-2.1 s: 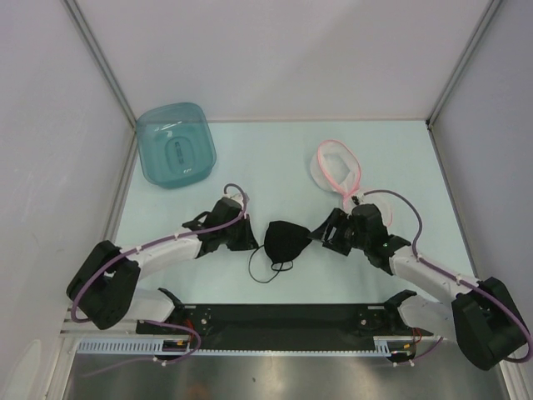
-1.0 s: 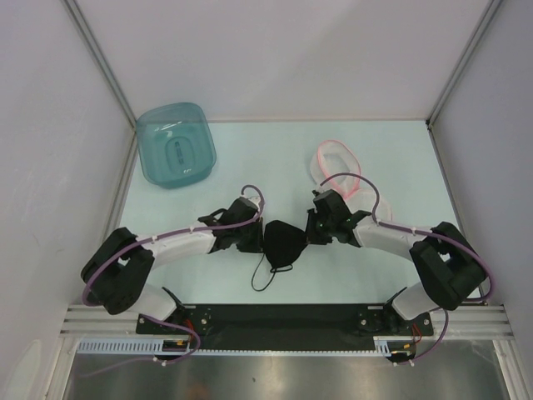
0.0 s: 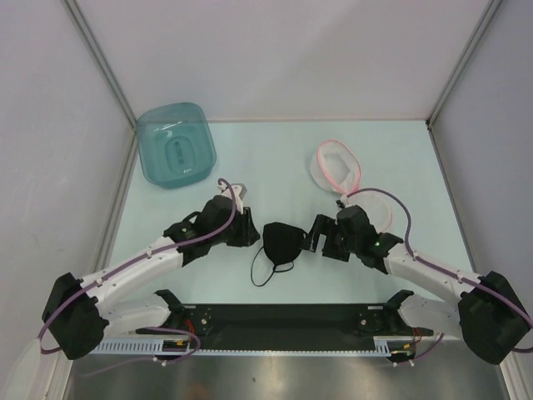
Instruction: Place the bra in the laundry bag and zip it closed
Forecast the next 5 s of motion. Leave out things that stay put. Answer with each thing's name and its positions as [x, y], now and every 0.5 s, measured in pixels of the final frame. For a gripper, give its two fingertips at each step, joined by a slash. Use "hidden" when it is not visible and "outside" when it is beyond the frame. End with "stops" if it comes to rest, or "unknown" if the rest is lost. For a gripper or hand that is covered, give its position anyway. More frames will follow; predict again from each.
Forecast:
black bra: [282, 242] [282, 242] [281, 245] [280, 246] [288, 235] [309, 206] [333, 176] [356, 154] [355, 143] [343, 148] [336, 164]
robot's left gripper: [251, 235]/[259, 236] [274, 231]/[279, 232] [273, 239]/[276, 239] [270, 242]/[274, 242] [268, 241]/[272, 242] [257, 217]/[265, 217] [283, 175]/[297, 174] [314, 163]/[326, 159] [324, 165]/[326, 163] [326, 174]/[326, 174] [322, 174]/[322, 174]
robot's right gripper: [301, 246]/[322, 253] [298, 245]/[312, 258] [287, 244]/[299, 258] [277, 238]/[289, 251] [280, 244]/[283, 247] [283, 239]/[283, 239] [335, 178]/[336, 179] [360, 160]/[361, 160] [365, 142]/[365, 142] [346, 147]/[347, 147] [342, 161]/[343, 161]

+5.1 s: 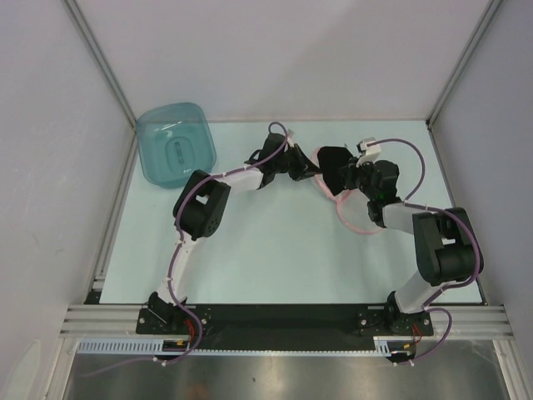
black bra: [335, 168] [329, 168] [326, 175] [324, 188] [320, 189] [315, 190] [316, 191] [318, 193] [321, 194] stops
white mesh laundry bag with pink trim: [348, 190] [344, 192] [336, 197] [329, 205] [328, 208] [328, 210] [330, 212] stops
robot's left gripper: [322, 172]/[322, 172] [320, 173]/[320, 173] [323, 176]/[323, 176] [315, 177]/[316, 177] [287, 189]/[296, 187] [282, 192]/[284, 192] [293, 195]/[294, 195] [289, 191]/[291, 190] [301, 182]/[303, 182] [335, 193]/[335, 193] [324, 202]/[324, 202]
robot's right gripper: [339, 168]/[340, 168] [330, 170]/[331, 169] [322, 182]/[323, 182] [323, 195]/[324, 195] [320, 195]/[321, 195] [317, 196]/[317, 196] [309, 197]/[310, 197] [311, 197]/[326, 204] [338, 195]/[362, 207] [363, 236]/[381, 255] [368, 245]/[369, 246]

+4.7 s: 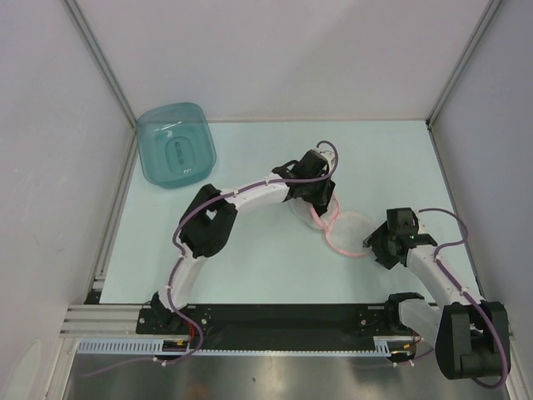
black bra: [321, 198] [321, 197] [318, 197] [318, 196] [320, 196] [327, 186] [331, 178] [323, 192] [323, 195] [318, 195] [318, 195]
white mesh laundry bag with pink trim: [332, 217] [334, 211] [336, 195] [335, 197] [335, 200] [345, 190] [352, 181] [343, 196] [343, 200] [340, 198] [335, 199]
robot's left gripper: [325, 203]/[325, 203] [321, 202]/[321, 202] [322, 202]/[322, 202] [318, 186]/[331, 190] [305, 172]/[319, 177] [311, 175]/[311, 175] [303, 157]/[303, 157] [296, 180]/[309, 183] [333, 190]/[353, 212] [351, 204]/[369, 227] [367, 207]/[369, 209]
robot's right gripper: [366, 245]/[377, 258] [372, 227]/[372, 227] [375, 185]/[375, 185] [375, 195]/[375, 195] [377, 200]/[377, 200] [387, 195]/[387, 195] [402, 186]/[402, 186] [389, 199]/[389, 199] [385, 199]/[385, 199] [380, 199]/[380, 199] [376, 197]/[379, 198]

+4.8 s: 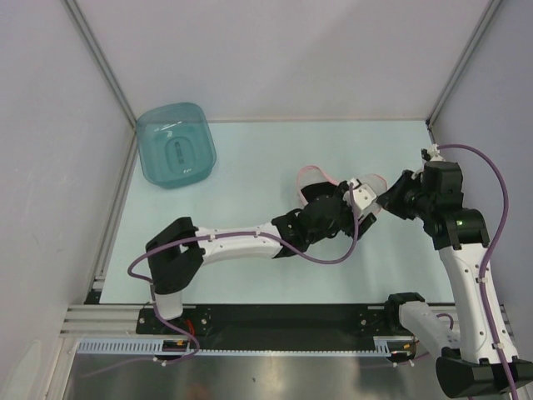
black bra: [318, 195] hidden [316, 198] [316, 198] [317, 200] [317, 202] [319, 205] [321, 206] hidden hidden hidden
white mesh laundry bag with pink trim: [340, 198] [331, 199] [329, 193] [329, 190] [329, 191] [327, 192] [327, 194] [328, 199] [330, 203] [332, 205] [335, 204]
robot's left gripper: [359, 199]/[375, 219] [358, 201]/[358, 201] [342, 188]/[342, 188] [334, 179]/[334, 179] [333, 177]/[333, 177] [331, 180]/[331, 180] [325, 183]/[325, 183] [309, 184]/[320, 182] [305, 206]/[311, 209] [334, 229]/[339, 232] [336, 224]/[345, 226]
robot's right gripper: [378, 199]/[378, 199] [371, 193]/[387, 201] [359, 202]/[378, 213] [345, 204]/[357, 216] [349, 197]/[355, 208] [348, 195]/[353, 207] [347, 197]/[347, 198] [349, 195]/[349, 195] [347, 200]/[347, 200] [347, 207]/[347, 207] [350, 207]/[350, 207]

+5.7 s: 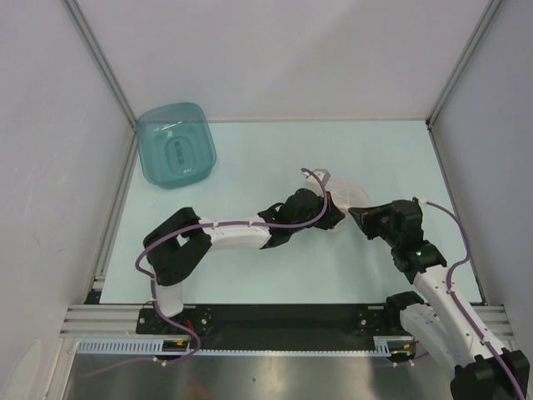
robot's left gripper: [343, 214]/[343, 214] [335, 225]/[335, 225] [339, 227]/[339, 227] [343, 228]/[343, 228] [346, 233]/[346, 233] [321, 226]/[321, 226] [319, 225]/[324, 225] [330, 193]/[339, 207] [328, 199]/[332, 211] [332, 202]/[335, 209] [332, 206]/[332, 206]
robot's right gripper: [351, 209]/[351, 209] [356, 210]/[356, 210] [352, 200]/[360, 209] [349, 214]/[356, 227] [351, 220]/[352, 220] [355, 215]/[355, 215] [361, 189]/[361, 189] [346, 194]/[346, 194] [347, 187]/[347, 187] stops

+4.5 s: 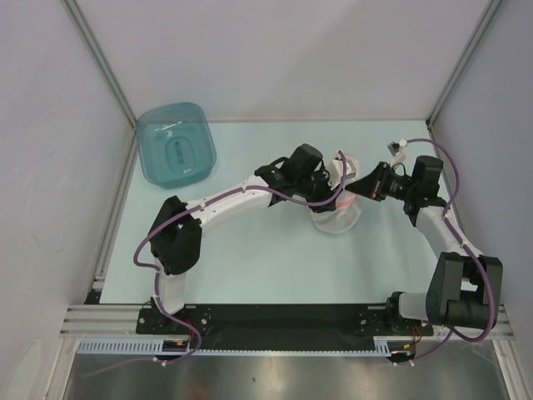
white mesh laundry bag with pink trim: [336, 195] [336, 196] [338, 202] [338, 206] [337, 210] stops
robot's left gripper: [332, 202]/[335, 209] [331, 207]/[331, 207] [331, 208]/[331, 208] [341, 210]/[341, 210] [344, 213]/[344, 213] [344, 210]/[345, 212] [340, 209]/[346, 213] [326, 210]/[337, 218] [331, 220]/[338, 224] [335, 231]/[340, 232] [326, 202]/[332, 204]
robot's right gripper: [346, 187]/[346, 187] [347, 187]/[347, 187] [351, 190]/[351, 190] [360, 188]/[374, 198] [350, 199]/[356, 206] [346, 199]/[346, 199] [345, 201]/[345, 201] [344, 201]/[344, 202] [346, 199]/[348, 201] [346, 205]/[347, 205] [350, 206]/[350, 206]

